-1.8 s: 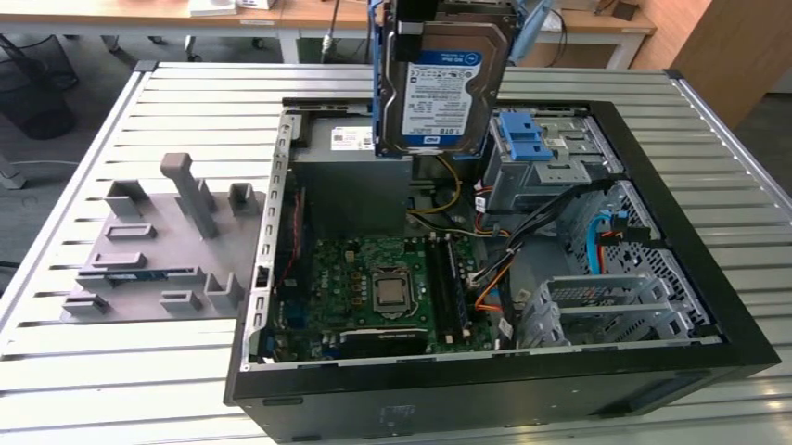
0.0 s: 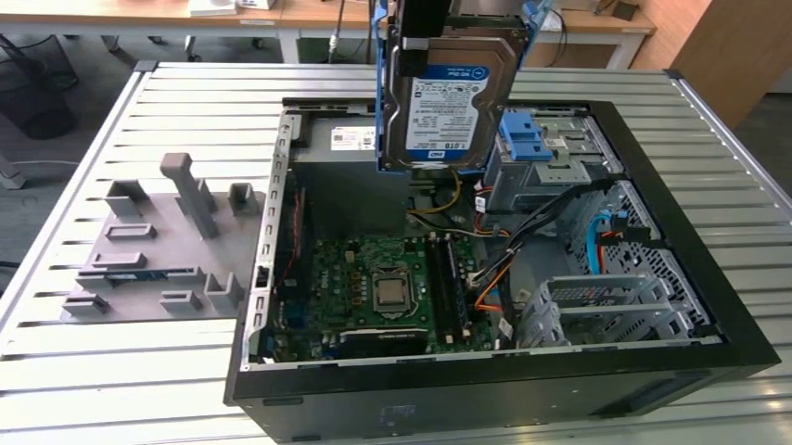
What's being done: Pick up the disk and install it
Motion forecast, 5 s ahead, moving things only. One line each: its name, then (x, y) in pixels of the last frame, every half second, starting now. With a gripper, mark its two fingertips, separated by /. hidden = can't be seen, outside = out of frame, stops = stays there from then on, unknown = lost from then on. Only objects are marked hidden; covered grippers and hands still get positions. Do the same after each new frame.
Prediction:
hard drive in blue caddy: (447, 93) (447, 94) (448, 95) (448, 95) (448, 96) (449, 98) (450, 99) (451, 100) (451, 102) (452, 105) (453, 108)

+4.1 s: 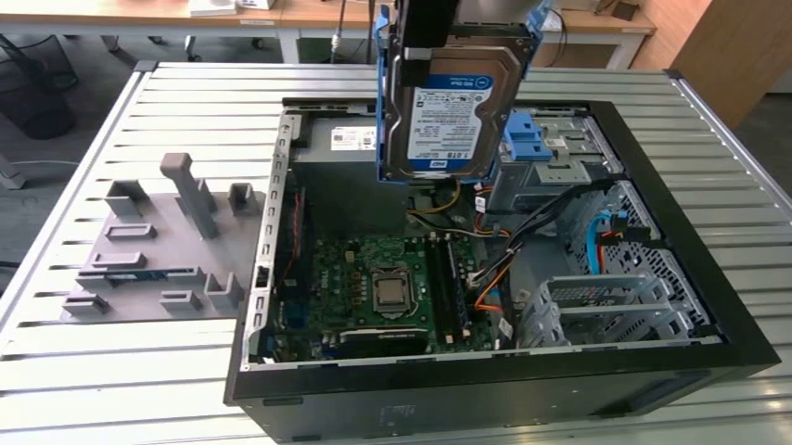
hard drive in blue caddy: (452, 103) (452, 106) (453, 109) (455, 114) (456, 118) (457, 124) (460, 132) (467, 134) (475, 135) (485, 135) (486, 135)
gripper: (410, 66)/(413, 86) (410, 68)/(413, 89) (410, 70)/(414, 91) (411, 73)/(414, 94) (412, 76)/(415, 98) (413, 86)/(417, 108) (415, 92)/(418, 115) (415, 94)/(419, 118) (432, 95)/(436, 118) (440, 95)/(445, 118) (441, 95)/(446, 118)

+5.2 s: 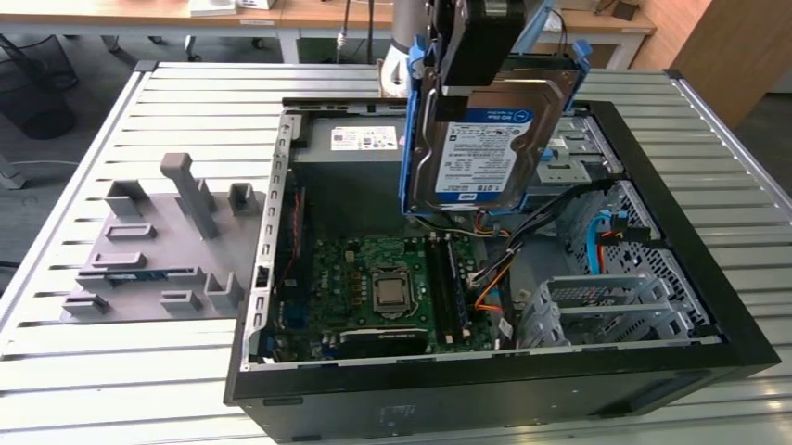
hard drive in blue caddy: (486, 135) (487, 138) (492, 141) (500, 141) (500, 141) (500, 141) (510, 141) (527, 141) (533, 143) (538, 145) (542, 151)
gripper: (441, 95)/(446, 118) (442, 98)/(447, 122) (443, 100)/(448, 124) (456, 101)/(462, 125) (456, 101)/(462, 124) (456, 101)/(462, 125) (458, 101)/(464, 125) (485, 100)/(493, 124) (491, 100)/(499, 124) (496, 102)/(505, 126) (499, 110)/(508, 135)

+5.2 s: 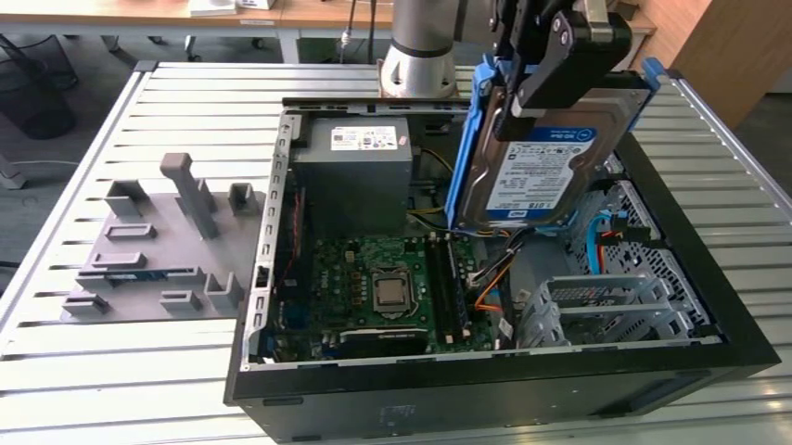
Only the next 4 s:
hard drive in blue caddy: (543, 153) (545, 156) (546, 159) (548, 161) (550, 162) (557, 162) (562, 163) stops
gripper: (500, 111)/(509, 136) (500, 113)/(509, 138) (502, 116)/(511, 142) (502, 118)/(512, 144) (503, 118)/(512, 144) (510, 118)/(519, 144) (517, 118)/(527, 144) (518, 119)/(528, 145) (519, 123)/(530, 150)

